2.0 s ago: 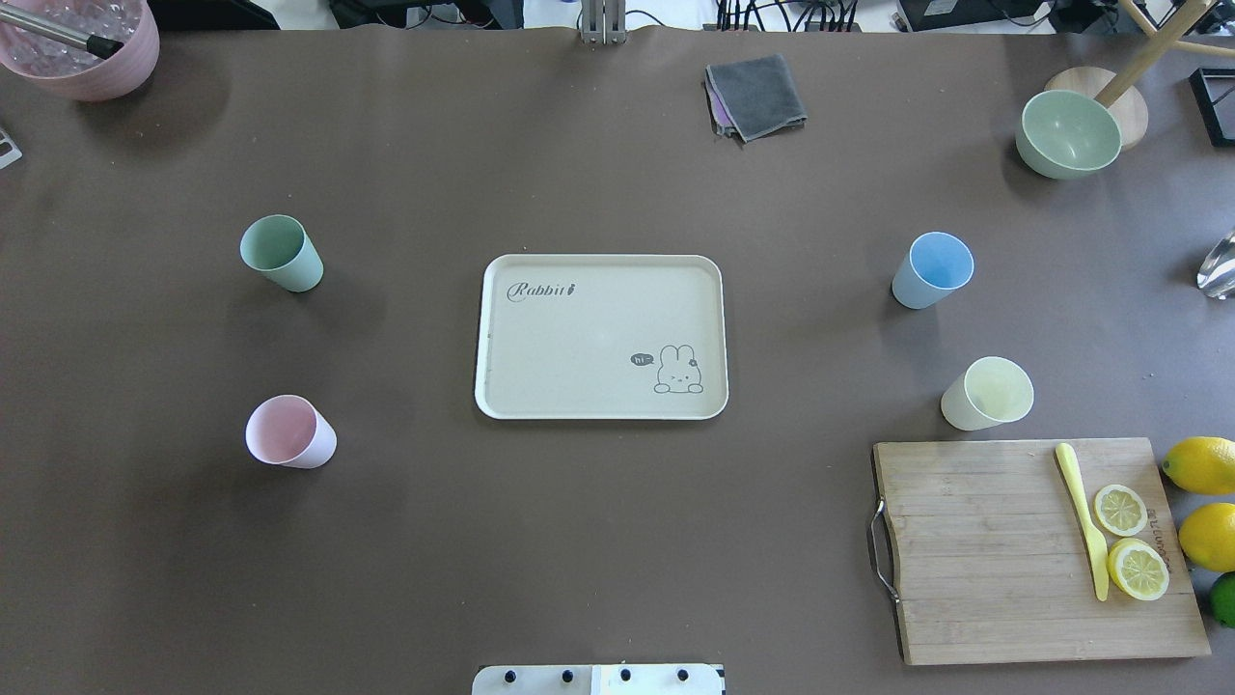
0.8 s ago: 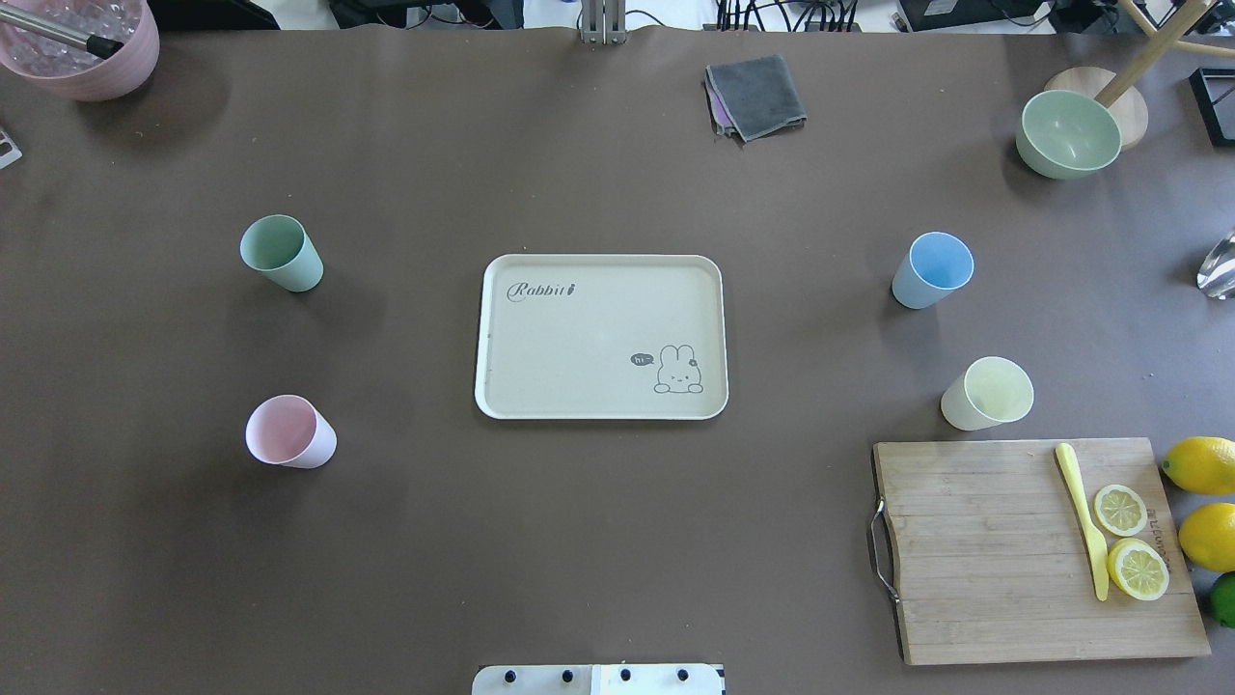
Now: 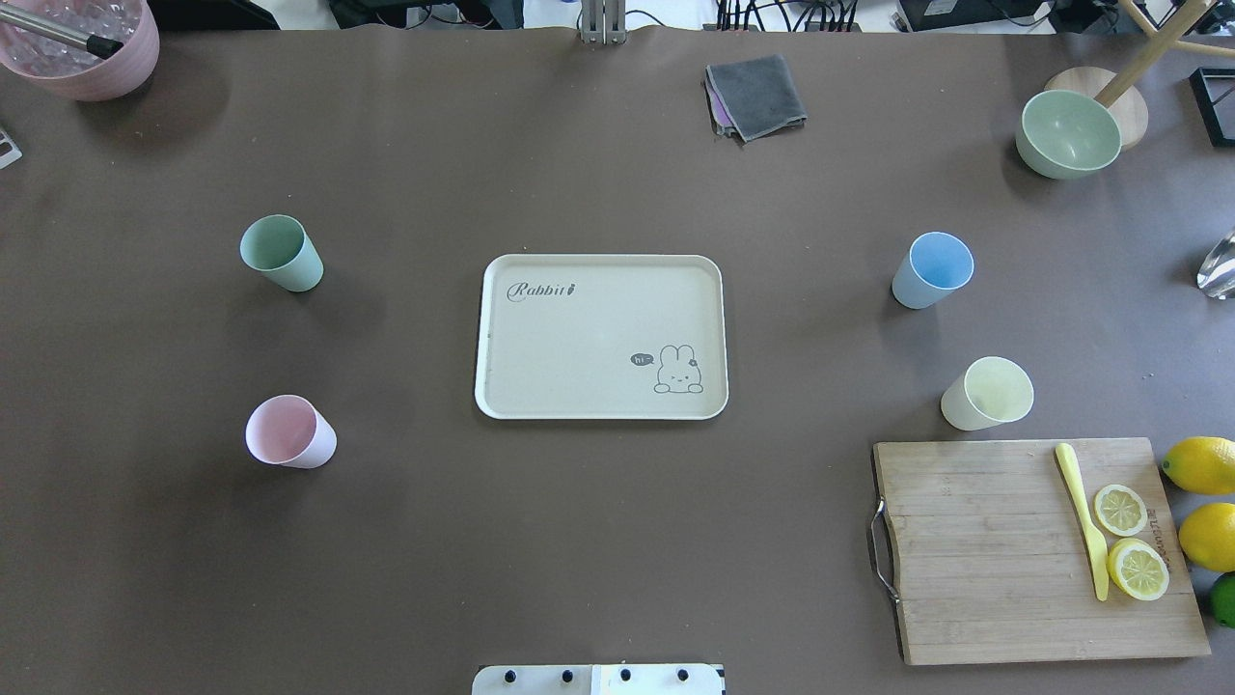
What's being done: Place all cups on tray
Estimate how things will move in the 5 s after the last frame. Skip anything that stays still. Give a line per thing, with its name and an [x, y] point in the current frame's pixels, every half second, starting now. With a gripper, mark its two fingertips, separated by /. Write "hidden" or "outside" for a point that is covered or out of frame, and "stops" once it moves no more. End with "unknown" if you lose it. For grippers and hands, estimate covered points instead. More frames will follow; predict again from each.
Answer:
robot's left gripper: outside outside outside outside outside outside outside outside outside/[35, 221] [80, 269]/[149, 267] [149, 307]/[219, 303]
robot's right gripper: outside outside outside outside [1175, 215]/outside [1085, 255]/[1154, 259] [1030, 331]/[1098, 332] [996, 365]/[1066, 366] [985, 384]/[1053, 384] [984, 392]/[1050, 391] [988, 394]/[1023, 393]

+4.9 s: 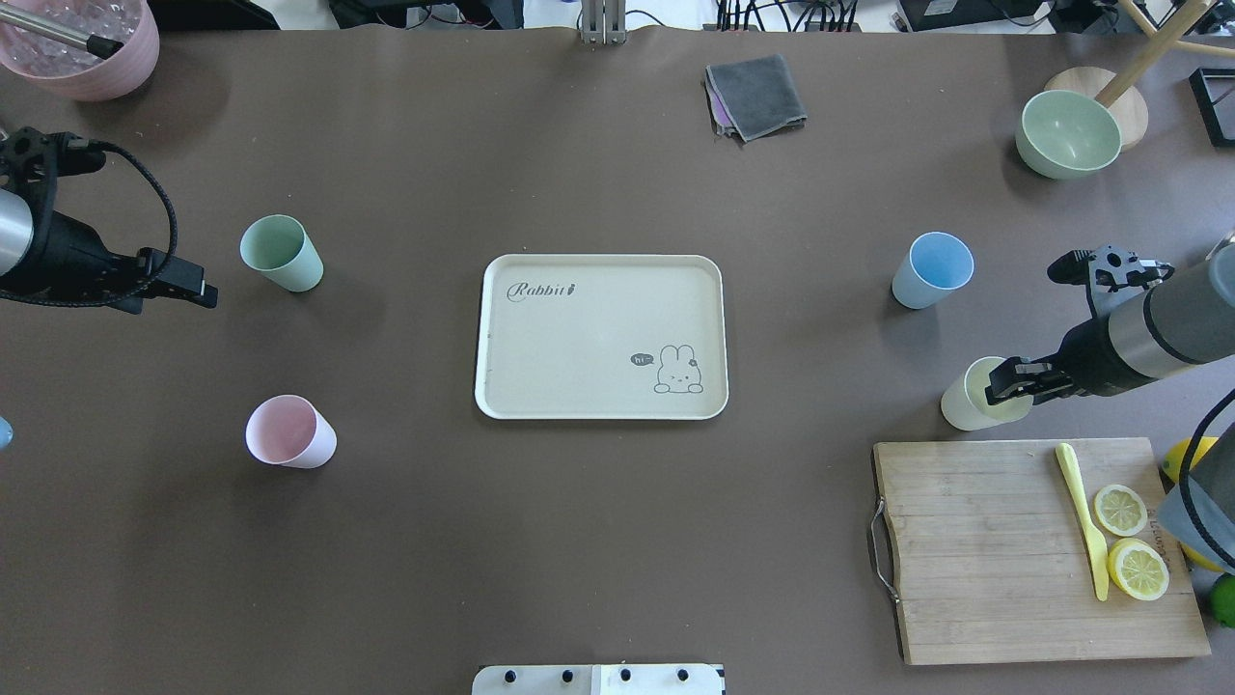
pale yellow cup: [988, 394] [957, 351] [925, 308] [884, 280] [831, 269] [791, 287] [745, 307] [688, 317] [667, 335] stops
pink cup: [289, 432] [289, 432] [289, 432] [289, 432] [289, 432] [316, 400] [359, 355] [409, 315] [432, 306] [474, 300] [509, 312]
robot's left gripper: [143, 303]/[213, 299] [166, 316]/[236, 313] [203, 351]/[272, 351] [224, 392]/[288, 395] [229, 424]/[284, 429] [291, 418]/[292, 418] [331, 352]/[333, 352] [377, 319]/[379, 319] [399, 310]/[401, 310] [440, 305]/[443, 305] [495, 319]/[497, 318]
robot's right gripper: [988, 394]/[1030, 394] [989, 386]/[991, 386] [965, 323]/[968, 324] [914, 276]/[916, 277] [857, 272]/[859, 272] [824, 289]/[826, 289] [773, 320]/[775, 320] [716, 319]/[718, 319] [696, 334]/[698, 334] [661, 306]/[710, 311] [730, 220]/[806, 233]

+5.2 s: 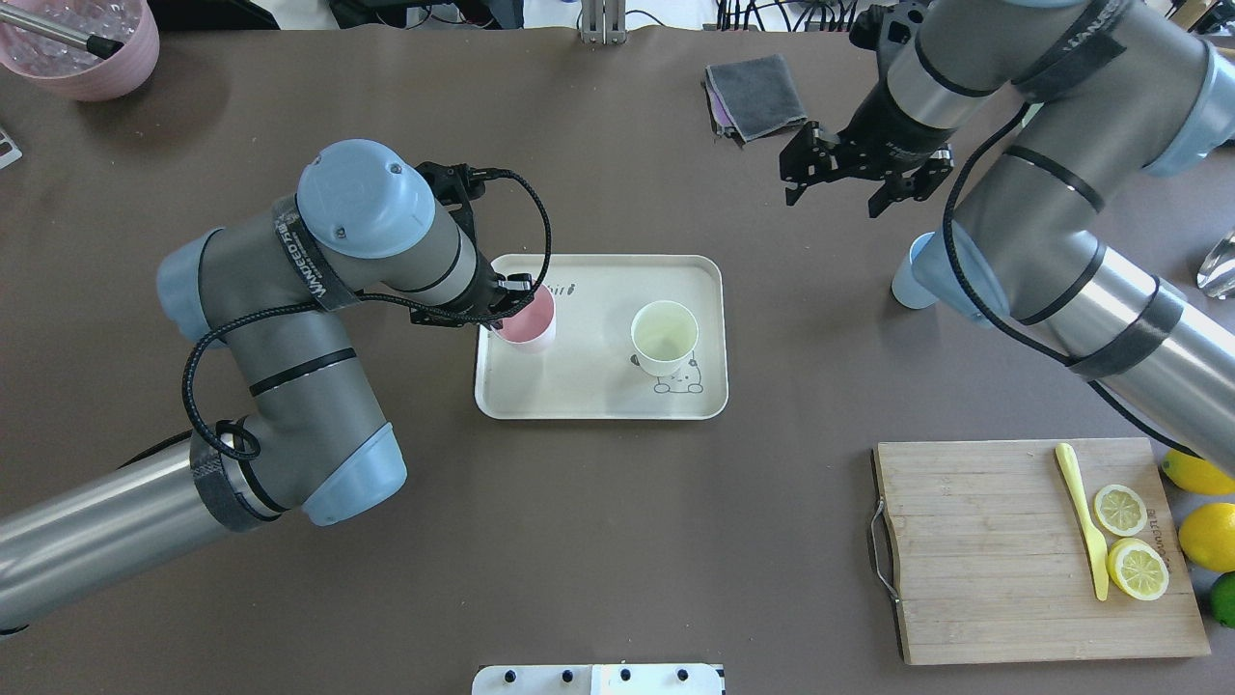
pink cup: [523, 317] [527, 343] stops
blue cup: [934, 268] [934, 268] [934, 268] [934, 268] [934, 268] [927, 265] [918, 260] [905, 246] [883, 207] [845, 186] [797, 177]
robot's left gripper: [495, 321]/[497, 321] [500, 350]/[502, 350] [488, 352]/[521, 347] [454, 308]/[518, 300] [429, 270]/[494, 263] [421, 262]/[486, 255] [365, 217]/[431, 212] [223, 141]/[287, 149] [186, 169]/[244, 179] [212, 213]/[267, 218] [237, 247]/[277, 252]
robot's right gripper: [786, 203]/[862, 213] [918, 179]/[995, 183] [953, 175]/[1030, 177] [945, 190]/[1017, 191] [948, 221]/[1018, 221] [936, 256]/[1004, 252] [943, 260]/[960, 259] [926, 245]/[929, 245] [906, 198]/[909, 198] [878, 178]/[881, 178] [834, 159]/[837, 159]

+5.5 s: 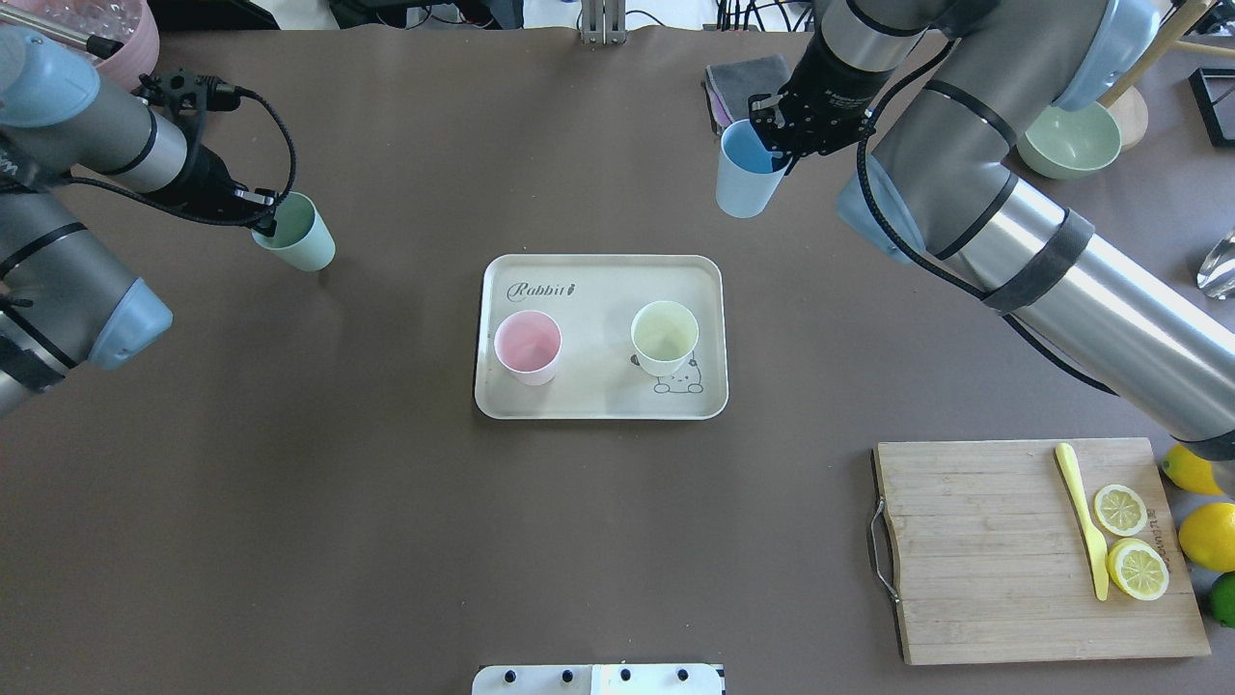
blue cup: [751, 168] [701, 220] [673, 248] [666, 258] stops
green cup: [293, 232] [357, 175] [448, 197] [512, 240] [526, 257] [536, 273] [542, 282] stops
robot's left gripper: [271, 230]/[272, 230] [327, 171]/[330, 171] [419, 197]/[421, 197] [481, 239]/[483, 239] [517, 282]/[519, 282] [512, 286]/[519, 285] [459, 244]/[519, 237] [303, 174]/[377, 175] [140, 180]/[213, 185] outside/[29, 197] outside
robot's right gripper: [777, 171]/[780, 171] [727, 221]/[729, 221] [699, 248]/[702, 248] [692, 258]/[694, 258] [683, 214]/[728, 222] [700, 165]/[772, 183] [762, 136]/[836, 150] [939, 120]/[1013, 121] [1066, 159]/[1143, 155] [1197, 174]/outside outside

